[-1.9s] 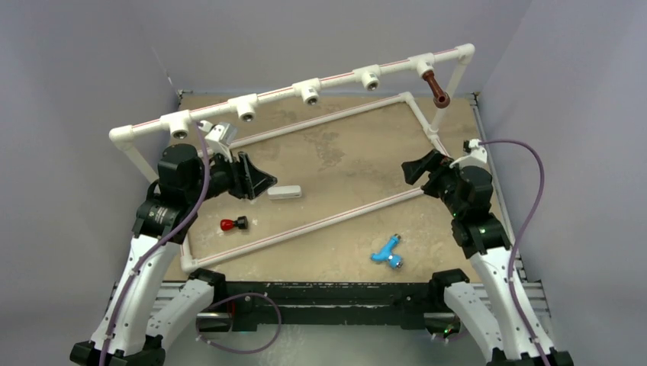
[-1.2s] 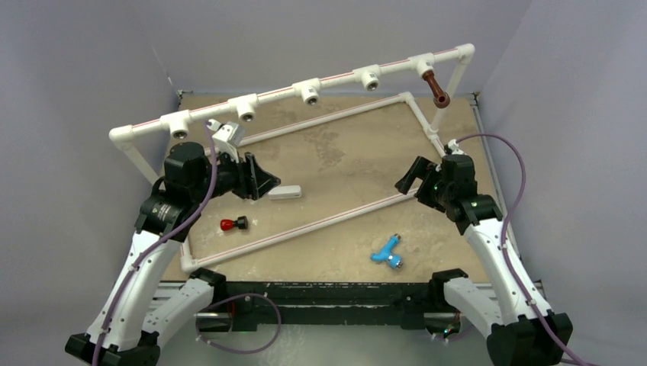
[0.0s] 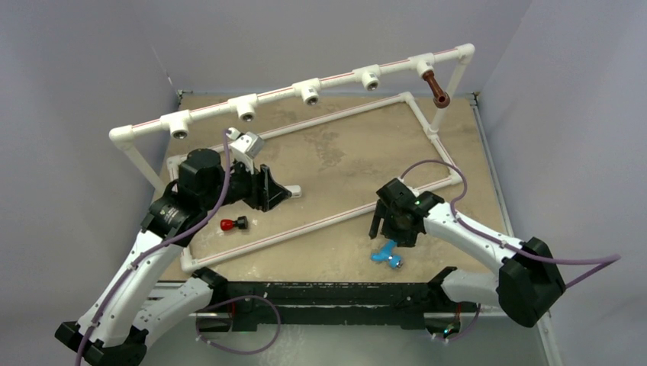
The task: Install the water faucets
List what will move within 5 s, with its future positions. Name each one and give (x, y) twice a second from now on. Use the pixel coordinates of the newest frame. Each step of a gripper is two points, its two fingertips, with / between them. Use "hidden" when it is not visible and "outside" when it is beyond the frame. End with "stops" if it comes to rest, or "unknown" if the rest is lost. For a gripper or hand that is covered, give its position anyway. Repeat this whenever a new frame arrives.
blue faucet with chrome knob: (387, 253) (386, 252) (372, 242) (353, 236) (330, 219) hidden hidden (309, 210) (311, 210) (314, 212) (315, 213)
robot's left gripper: (278, 182)/(290, 191) (277, 184)/(290, 194) (274, 188)/(287, 197) (264, 193)/(279, 199) (262, 198)/(277, 202) (276, 200)/(290, 205) (287, 208)/(299, 212) (291, 211)/(301, 215) (295, 214)/(297, 214) stops
robot's right gripper: (373, 236)/(398, 243) (376, 243)/(393, 247) (373, 238)/(375, 238) (343, 228)/(346, 228) (323, 212)/(326, 209) (315, 215)/(317, 211) (303, 214)/(304, 209) (301, 219)/(301, 214) (302, 220)/(302, 215) (303, 221)/(304, 210) (315, 228)/(321, 199)

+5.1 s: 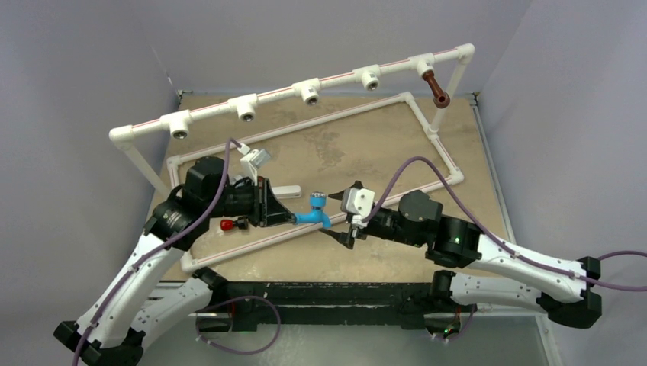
blue faucet with chrome knob: (314, 212) (301, 210) (303, 213) (308, 212) (310, 210) (310, 209) (311, 208) (312, 207) (317, 204) (344, 167) (389, 118)
robot's left gripper: (293, 214)/(295, 216) (279, 216)/(282, 218) (278, 219)/(280, 222) (283, 217)/(284, 220) (285, 214)/(285, 218) (285, 213)/(286, 217) (286, 213)/(287, 217) (287, 211)/(288, 215) (286, 197)/(292, 207) (282, 160)/(294, 168) (288, 86)/(291, 87)
robot's right gripper: (319, 227)/(327, 196) (321, 207)/(331, 183) (319, 234)/(317, 211) (318, 227)/(313, 208) (321, 224)/(317, 212) (322, 222)/(318, 210) (320, 218)/(317, 207) (318, 210)/(317, 208) (324, 209)/(324, 205) (350, 164)/(352, 161) (390, 127)/(395, 126)

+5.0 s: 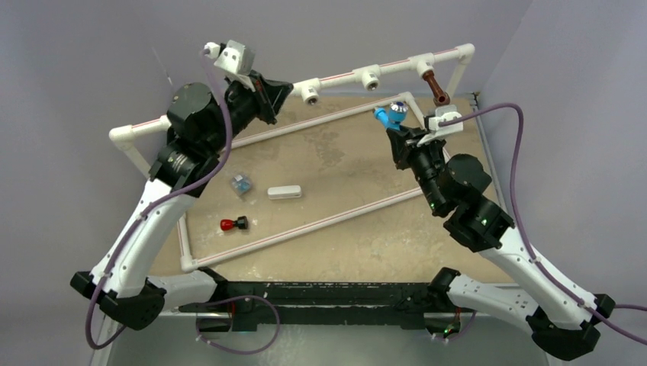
blue faucet with chrome knob: (391, 116) (396, 109) (390, 106) (390, 99) (381, 101) stops
robot's left gripper: (288, 81)/(291, 82) (278, 55)/(281, 56) (264, 46)/(267, 47) (268, 59)/(271, 59) stops
robot's right gripper: (392, 126)/(397, 125) (394, 115)/(399, 115) (388, 115)/(393, 114) (389, 106)/(394, 105) (381, 107)/(385, 106) (384, 112)/(388, 111) (384, 108)/(389, 107) (381, 107)/(386, 106) (379, 111)/(383, 108) (378, 115)/(380, 112) (388, 112)/(391, 109)

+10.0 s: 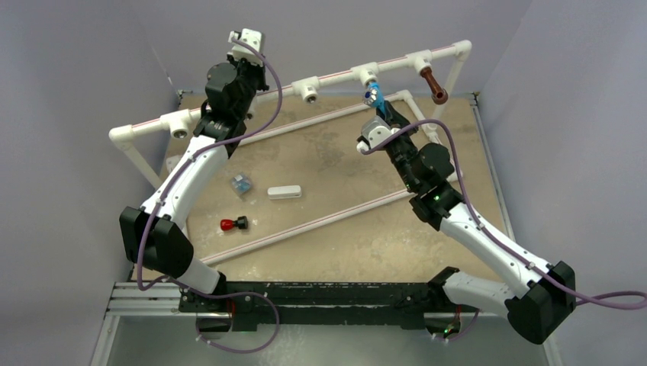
robot's right gripper: (377, 106)/(381, 103) (373, 102)/(377, 100) (371, 102)/(376, 99) (372, 102)/(378, 99) (372, 100)/(379, 97) (366, 95)/(378, 89) (370, 92)/(380, 87) (371, 87)/(380, 86) (371, 86)/(376, 88) (373, 84)/(374, 90) (371, 79)/(372, 91)

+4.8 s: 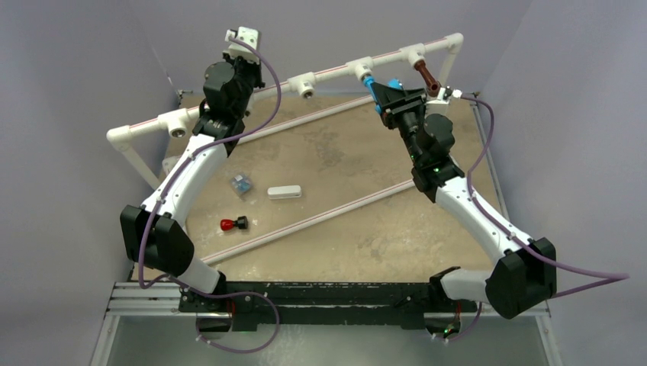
robot's right gripper: (373, 84)/(373, 90) (370, 78)/(371, 92) (374, 82)/(377, 96) (377, 89)/(382, 104) (396, 100)/(414, 110) (400, 110)/(434, 98) (395, 126)/(418, 102) (400, 117)/(412, 98) (387, 111)/(391, 94) (380, 103)/(382, 89) (381, 97)/(382, 92)

